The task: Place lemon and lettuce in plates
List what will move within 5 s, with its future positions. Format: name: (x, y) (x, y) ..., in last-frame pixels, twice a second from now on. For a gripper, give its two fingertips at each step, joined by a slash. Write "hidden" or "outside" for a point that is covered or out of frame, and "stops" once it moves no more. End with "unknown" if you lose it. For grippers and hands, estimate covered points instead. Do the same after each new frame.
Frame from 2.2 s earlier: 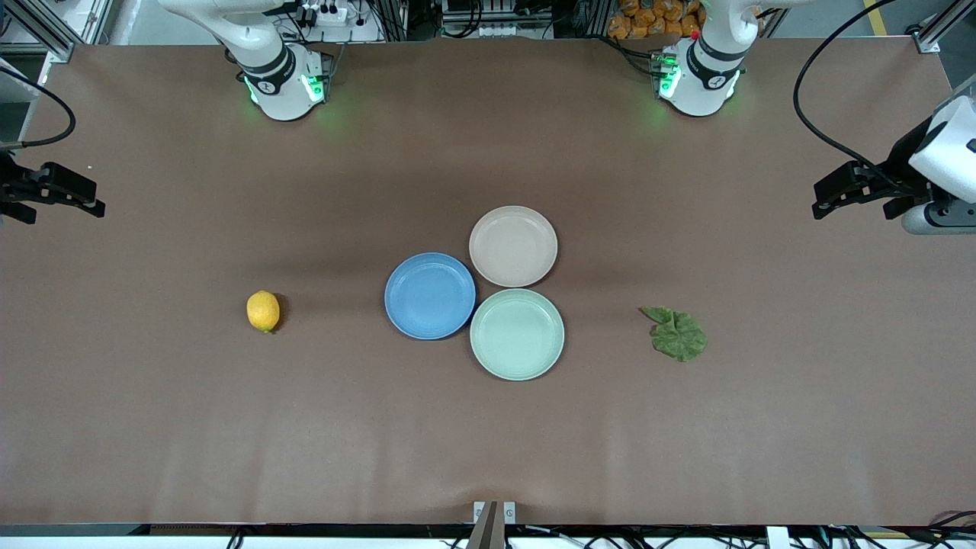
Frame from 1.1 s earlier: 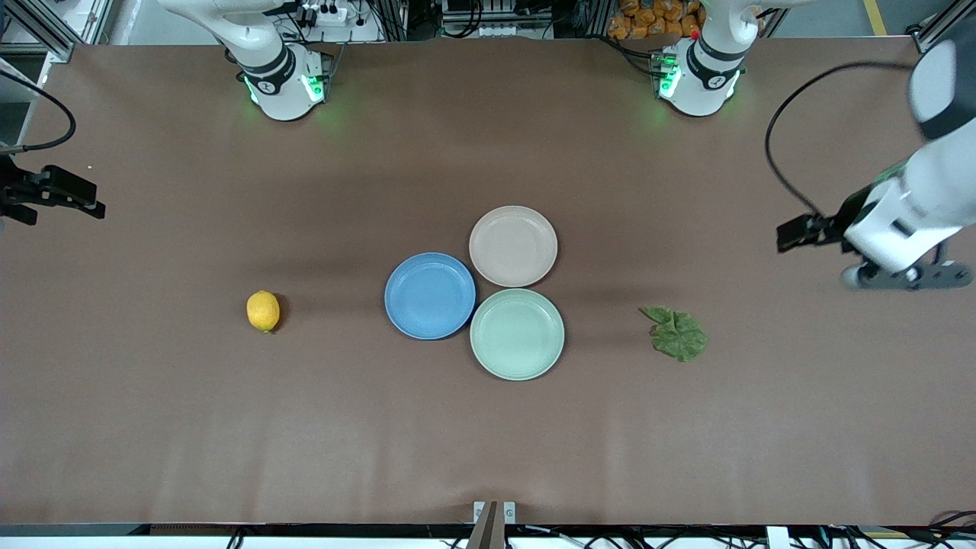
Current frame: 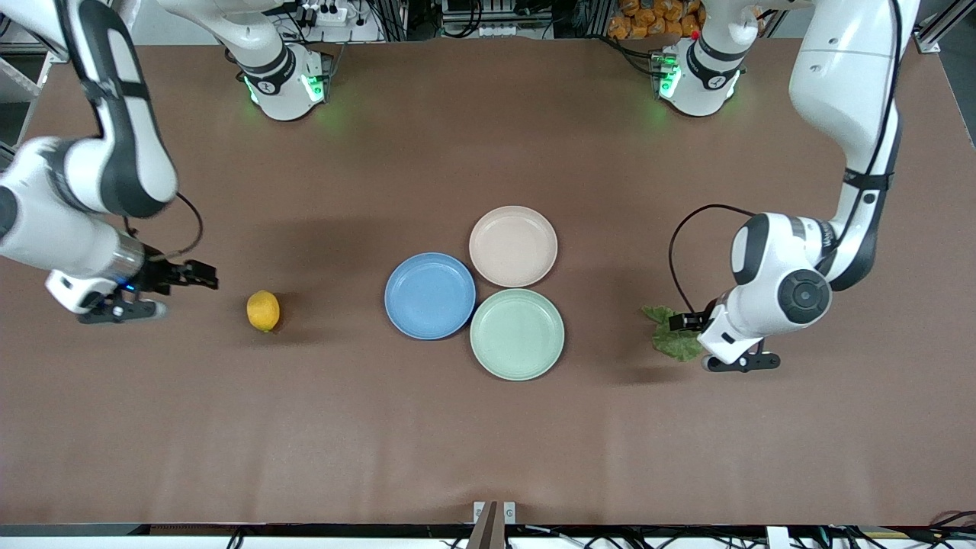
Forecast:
yellow lemon: (262, 311) (262, 311) (262, 311) (270, 311) (321, 311) (398, 299) (418, 296) stops
green lettuce leaf: (676, 332) (676, 332) (676, 333) (679, 334) (684, 338) (695, 328) (671, 303) (612, 273) (559, 250) (529, 246) (515, 253)
robot's left gripper: (677, 328)/(719, 324) (657, 332)/(696, 329) (664, 333)/(692, 330) (678, 332)/(680, 332) (682, 338)/(682, 338) (698, 327)/(698, 327) (681, 301)/(682, 300) (612, 268)/(613, 268) (563, 239)/(563, 239) (532, 238)/(532, 238) (512, 247)/(516, 245)
robot's right gripper: (171, 291)/(215, 285) (216, 319)/(256, 313) (236, 317)/(274, 311) (253, 313)/(280, 309) (301, 314)/(328, 313) (390, 297)/(416, 299) (407, 297)/(433, 300) (373, 305)/(414, 310) (236, 309)/(287, 309) (114, 281)/(172, 278) (84, 244)/(145, 241)

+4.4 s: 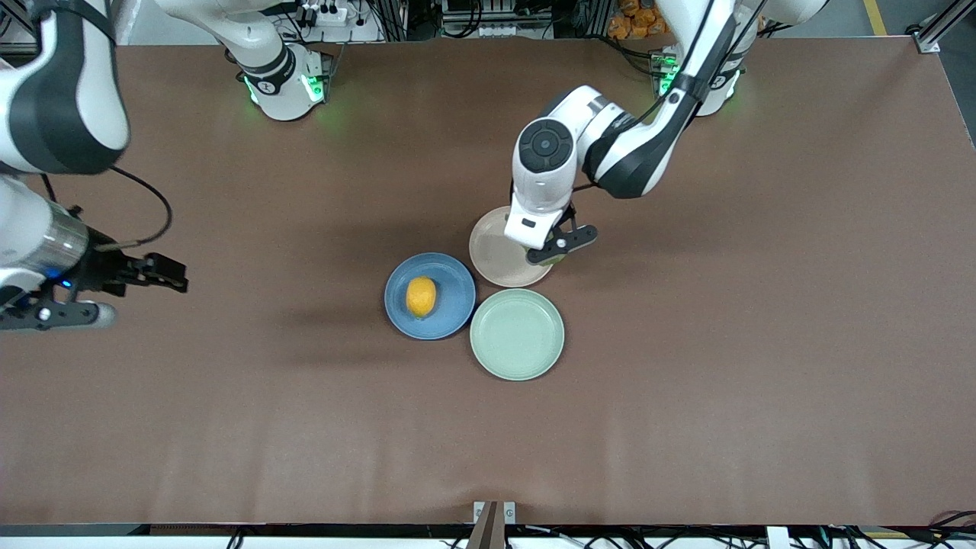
green lettuce leaf: (534, 244) (515, 252) stops
robot's left gripper: (540, 234)/(541, 234) (513, 242)/(514, 242) (511, 261)/(532, 251) (545, 296)/(587, 278) (644, 300)/(696, 287) (725, 280)/(781, 268) (760, 254)/(816, 240) (786, 230)/(844, 216) (816, 206)/(877, 195) (823, 204)/(884, 194) (826, 204)/(886, 194)
robot's right gripper: (130, 292)/(186, 288) (86, 250)/(147, 247) (89, 241)/(149, 238) (92, 236)/(152, 232) stops

